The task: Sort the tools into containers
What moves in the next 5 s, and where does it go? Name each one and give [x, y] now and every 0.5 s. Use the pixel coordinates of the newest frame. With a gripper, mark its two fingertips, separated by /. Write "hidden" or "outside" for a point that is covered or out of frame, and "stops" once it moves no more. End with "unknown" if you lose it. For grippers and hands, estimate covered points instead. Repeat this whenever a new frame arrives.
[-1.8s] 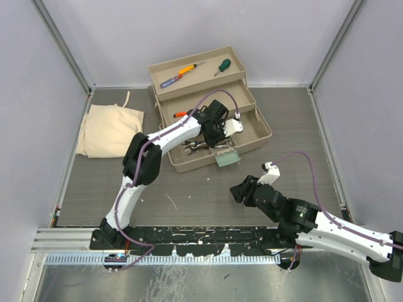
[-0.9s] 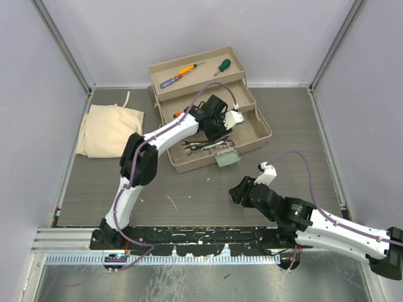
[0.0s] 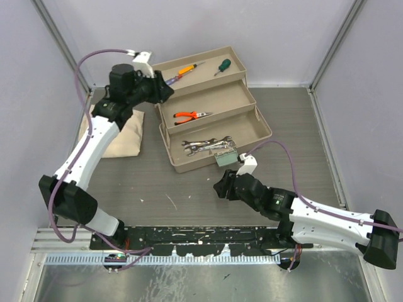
blue-handled screwdriver: [175, 79] [175, 79] [175, 79] [175, 79] [175, 79] [175, 80] [175, 82] [178, 88] [183, 95] [189, 96] [186, 72]
orange-handled screwdriver: [190, 68] [190, 68] [190, 68] [190, 68] [190, 68] [190, 68] [190, 70] [193, 75] [200, 82] [208, 85] [202, 70]
stubby green screwdriver: [223, 67] [223, 67] [223, 67] [223, 67] [223, 67] [223, 67] [223, 68] [227, 73] [236, 80] [242, 84] [230, 60]
orange pliers: [191, 117] [191, 117] [191, 117] [191, 117] [191, 117] [192, 117] [192, 119] [195, 122] [198, 126] [199, 126] [195, 115]
robot's left gripper: [167, 89]/[174, 91] [130, 96]/[138, 90] [136, 102]/[142, 94] [142, 95]/[146, 88] [148, 97]/[151, 90] [149, 91]/[150, 89] [150, 88]/[150, 87] [148, 78]/[148, 78] [148, 75]/[149, 74] [161, 84]/[161, 84] [161, 99]/[163, 99]
robot's right gripper: [215, 185]/[225, 185] [214, 185]/[224, 184] [213, 186]/[223, 185] [214, 186]/[225, 185] [225, 170]/[236, 172] [228, 175]/[240, 177] [229, 178]/[240, 180] [232, 172]/[243, 176] [237, 167]/[245, 174] [238, 165]/[245, 172] [238, 164]/[245, 171]

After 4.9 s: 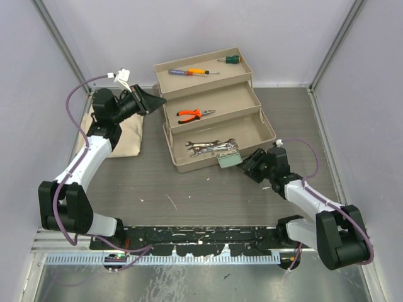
beige toolbox with translucent lid: [213, 110] [213, 110] [213, 110] [213, 110] [213, 110] [213, 110] [213, 110] [211, 110] [208, 116] [208, 123] [215, 124]
blue-handled screwdriver: [186, 73] [186, 68] [186, 68] [186, 68] [186, 68] [186, 68] [186, 68] [183, 69] [172, 81] [166, 100] [174, 109]
orange-handled screwdriver: [202, 72] [204, 63] [204, 63] [204, 63] [204, 63] [204, 63] [204, 63] [201, 63] [188, 72] [178, 86] [185, 93]
stubby green screwdriver: [230, 60] [229, 60] [229, 60] [229, 60] [229, 60] [229, 60] [229, 60] [226, 59] [210, 62] [195, 70] [196, 72]
orange pliers: [195, 115] [195, 115] [195, 115] [195, 115] [195, 115] [195, 115] [195, 115] [195, 116] [198, 124] [207, 134] [220, 135]
steel wrenches: [212, 148] [212, 148] [212, 148] [212, 148] [212, 148] [212, 148] [212, 148] [212, 148] [219, 150] [231, 152] [243, 150]
robot's left gripper: [163, 99]/[164, 99] [148, 97]/[151, 94] [146, 113]/[149, 108] [151, 115]/[154, 109] [154, 115]/[157, 109] [158, 116]/[160, 111] [161, 128]/[163, 123] [146, 118]/[149, 113] [126, 125]/[131, 119] [126, 132]/[131, 126] [137, 126]/[142, 120]
robot's right gripper: [238, 164]/[245, 172] [240, 164]/[248, 171] [240, 166]/[248, 172] [240, 166]/[248, 173] [241, 167]/[249, 174] [256, 154]/[264, 163] [251, 142]/[258, 153] [250, 144]/[254, 148] [261, 139]/[262, 140] [274, 124]/[275, 124] [277, 112]/[284, 114]

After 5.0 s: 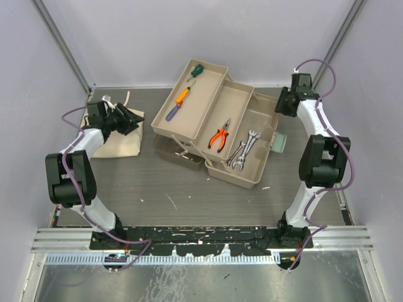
beige toolbox with translucent lid: [216, 125] [216, 125] [216, 125] [217, 125] [218, 125] [221, 123] [225, 122] [233, 121] [238, 121] [241, 121] [244, 126]
blue-handled screwdriver: [175, 109] [175, 109] [175, 109] [176, 110] [178, 111] [191, 111] [206, 113] [213, 116] hidden [231, 130] [229, 132]
orange-handled screwdriver: [185, 93] [185, 93] [185, 93] [186, 94] [187, 95] [201, 94] [217, 96] [228, 100] [237, 106] [240, 115] [239, 118]
stubby green screwdriver: [196, 72] [196, 72] [196, 72] [196, 73] [196, 73] [210, 72] [227, 74] [238, 80] [247, 86] [250, 92] [252, 96]
orange pliers: [220, 135] [220, 135] [220, 135] [221, 136] [223, 136] [230, 137] [238, 139] [241, 140] hidden hidden hidden
robot's left gripper: [138, 125]/[142, 119] [156, 119]/[160, 114] [162, 123]/[167, 121] [165, 127]/[166, 127] [165, 125]/[166, 125] [167, 114]/[168, 114] [184, 101]/[185, 102] [205, 104]/[206, 105] [230, 115]/[231, 117] [248, 127]/[248, 129] [253, 138]/[253, 143]
robot's right gripper: [277, 111]/[284, 113] [272, 115]/[280, 119] [267, 124]/[276, 128] [267, 129]/[275, 132] [266, 135]/[274, 138] [269, 135]/[278, 138] [271, 147]/[279, 152] [269, 149]/[276, 156] [280, 145]/[286, 152] [301, 133]/[307, 142] [329, 102]/[339, 115]

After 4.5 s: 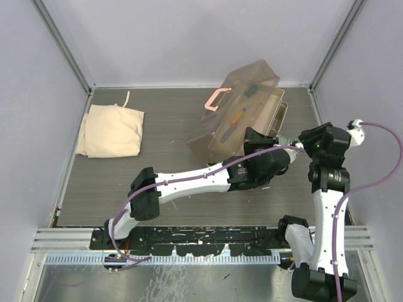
beige toolbox with translucent lid: [241, 121] [244, 126] [244, 128] [244, 128] [245, 130] [246, 132] [242, 132] [235, 130] [228, 127] stops
blue-handled screwdriver: [231, 130] [229, 132] [227, 133] [227, 133] hidden hidden hidden hidden [206, 126] stops
orange-handled screwdriver: [240, 115] [239, 118] [239, 118] [239, 118] hidden hidden hidden hidden [214, 111] stops
stubby green screwdriver: [250, 93] [253, 96] [252, 97] [251, 97] [252, 96] [253, 96] [249, 94] [241, 91] [233, 89] stops
robot's left gripper: [248, 128]/[248, 130] [254, 139]/[254, 144] [256, 139]/[256, 152] [253, 139]/[256, 157] [257, 154]/[265, 176] [231, 144]/[247, 166] [191, 108]/[214, 120] [178, 112]/[199, 118] [175, 116]/[196, 123] [176, 104]/[198, 112] [180, 113]/[201, 120]
robot's right gripper: [305, 132]/[312, 141] [328, 101]/[338, 114] [321, 98]/[333, 109] [322, 94]/[335, 106] [321, 92]/[334, 104] [311, 94]/[324, 105] [287, 127]/[297, 138] [274, 136]/[283, 145] [252, 135]/[262, 142] [282, 137]/[291, 146] [267, 149]/[274, 158]

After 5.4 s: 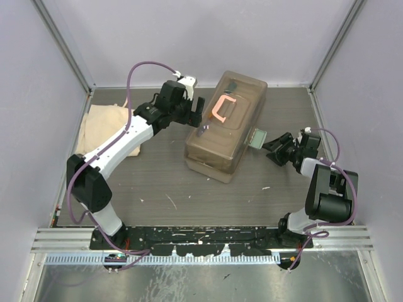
robot's right gripper: [262, 146]/[267, 154] [260, 138]/[264, 147] [254, 138]/[258, 146] [254, 138]/[259, 146] [257, 138]/[260, 150] [256, 134]/[256, 145] [257, 127]/[254, 137] [254, 124]/[251, 135] [255, 124]/[255, 134] [251, 120]/[252, 128] [257, 124]/[262, 133]

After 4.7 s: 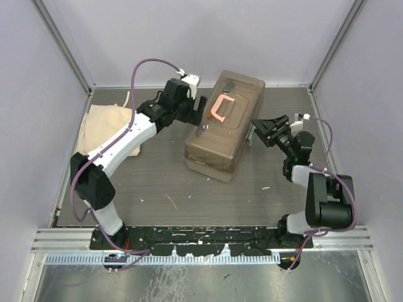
robot's left gripper: [182, 111]/[202, 118] [182, 111]/[202, 118] [183, 111]/[203, 118] [183, 109]/[203, 118] [183, 108]/[203, 116] [185, 107]/[205, 115] [172, 99]/[192, 99] [176, 115]/[193, 115] [182, 116]/[200, 118] stops
robot's right gripper: [252, 120]/[255, 129] [256, 130]/[261, 139] [255, 131]/[257, 137] [255, 130]/[255, 132] [254, 128]/[254, 129] [252, 137]/[252, 137] [251, 142]/[251, 142] [256, 133]/[256, 134] [254, 134]/[255, 134] [253, 135]/[253, 135] [251, 139]/[251, 139]

